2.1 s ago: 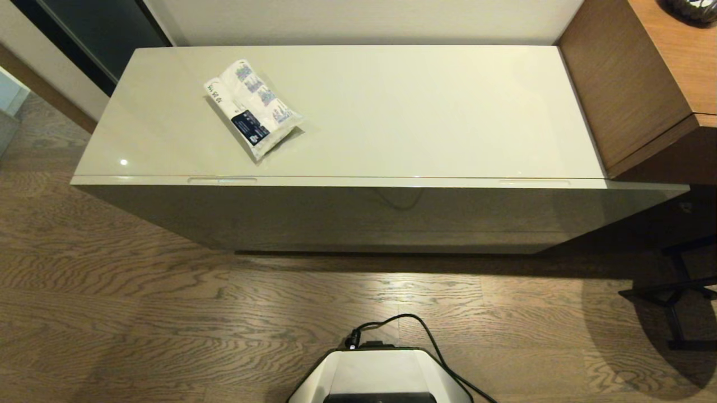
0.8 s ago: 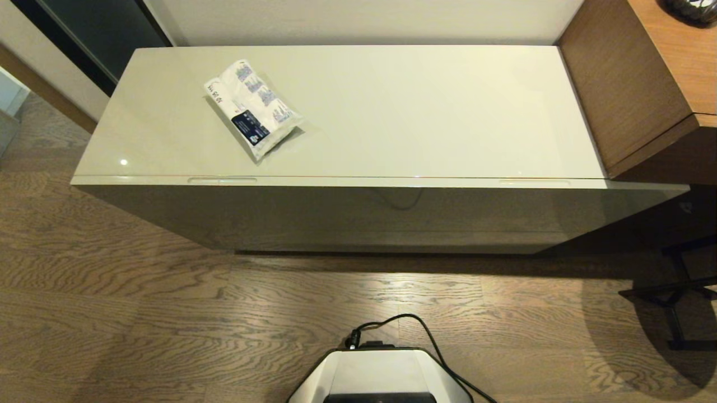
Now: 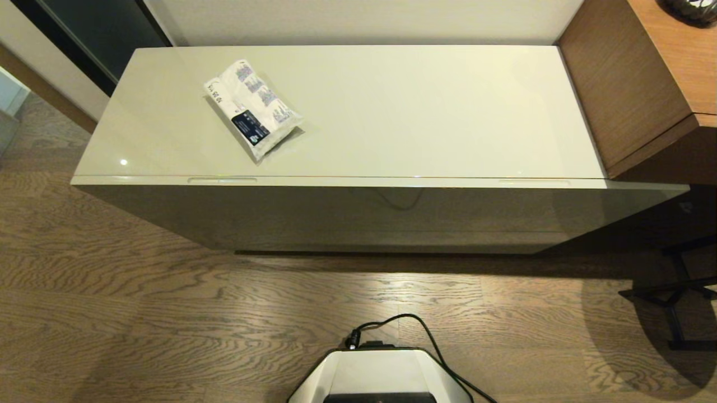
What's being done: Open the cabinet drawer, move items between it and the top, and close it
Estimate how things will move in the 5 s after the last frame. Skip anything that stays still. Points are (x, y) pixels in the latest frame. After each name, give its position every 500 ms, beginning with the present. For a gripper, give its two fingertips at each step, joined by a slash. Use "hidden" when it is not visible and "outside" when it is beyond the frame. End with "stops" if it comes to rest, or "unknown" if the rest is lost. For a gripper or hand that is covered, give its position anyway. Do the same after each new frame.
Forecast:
robot's left gripper: outside outside (24, 323)/(28, 323) (173, 233)/(175, 232) (194, 188)/(196, 187) (204, 179)/(206, 177) (224, 189)/(225, 188) (229, 238)/(230, 237) (198, 331)/(201, 330) (188, 237)/(190, 235) (223, 181)/(225, 180)

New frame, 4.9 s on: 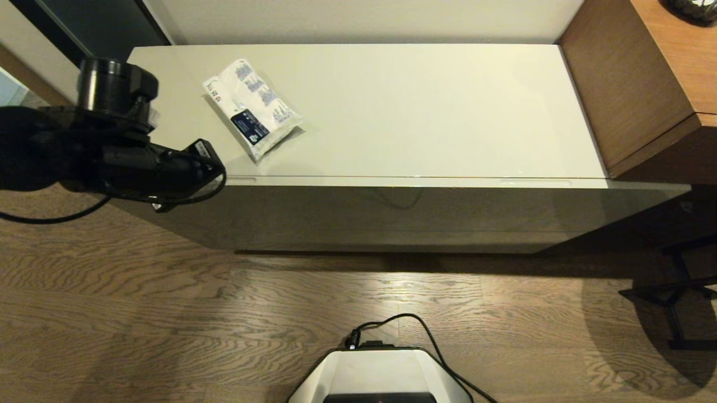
wide glossy cabinet drawer: (380, 214) (380, 214) (377, 236) (374, 260) (371, 280) stops
robot's left gripper: (218, 182)/(220, 181) (239, 193)/(241, 192) (242, 225)/(244, 224) (230, 288)/(232, 287) (213, 360)/(216, 358) (189, 353)/(192, 352) (141, 353)/(144, 351) (144, 240)/(184, 214) (214, 163)/(249, 129) (221, 151)/(254, 114) (224, 138)/(257, 93)

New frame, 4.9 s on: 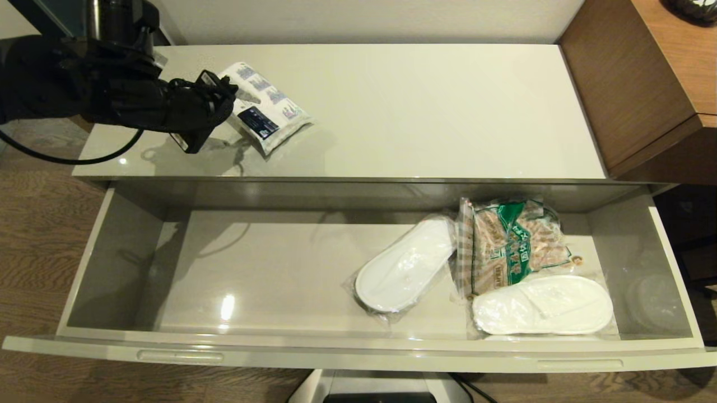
white and blue tissue pack: (258, 106) (258, 106) (258, 106) (260, 101) (261, 99) (261, 98) (261, 98) (261, 98) (262, 98) (263, 97) (248, 123)
robot's left gripper: (224, 142)/(256, 99) (228, 136)/(262, 92) (235, 142)/(270, 102) (250, 133)/(265, 116) (259, 129)/(260, 128) (256, 130)/(258, 128) (257, 136)/(266, 128) (243, 123)/(269, 96) (250, 124)/(279, 94) (264, 128)/(286, 106) (276, 134)/(282, 129)

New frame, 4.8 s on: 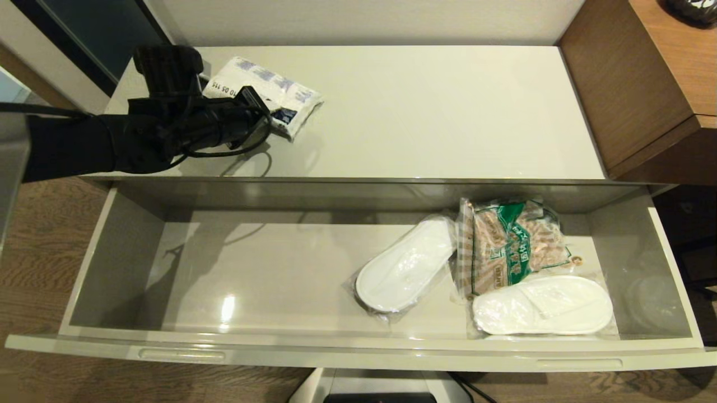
white and blue tissue pack: (263, 96) (225, 163) (186, 231) (153, 292) (201, 280) (253, 274) (304, 293) (332, 293) stops
robot's left gripper: (273, 127)/(283, 117) (270, 141)/(276, 136) (225, 165)/(232, 158) (141, 332)/(153, 323) (178, 326)/(189, 319) (251, 291)/(260, 286) (288, 310)/(300, 305) (264, 320)/(301, 309) (105, 346)/(153, 338) outside outside

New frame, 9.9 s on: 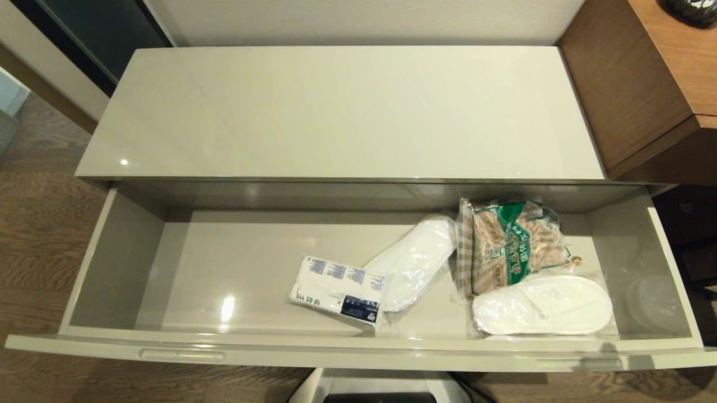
robot's right gripper: outside (674, 336)/(676, 334) (612, 336)/(613, 335) (553, 319)/(554, 318) (472, 320)/(473, 319) (446, 356)/(447, 354) (447, 362)/(448, 361) (461, 356)/(463, 355) (473, 317)/(474, 316) (484, 306)/(486, 306) (504, 311)/(506, 312)

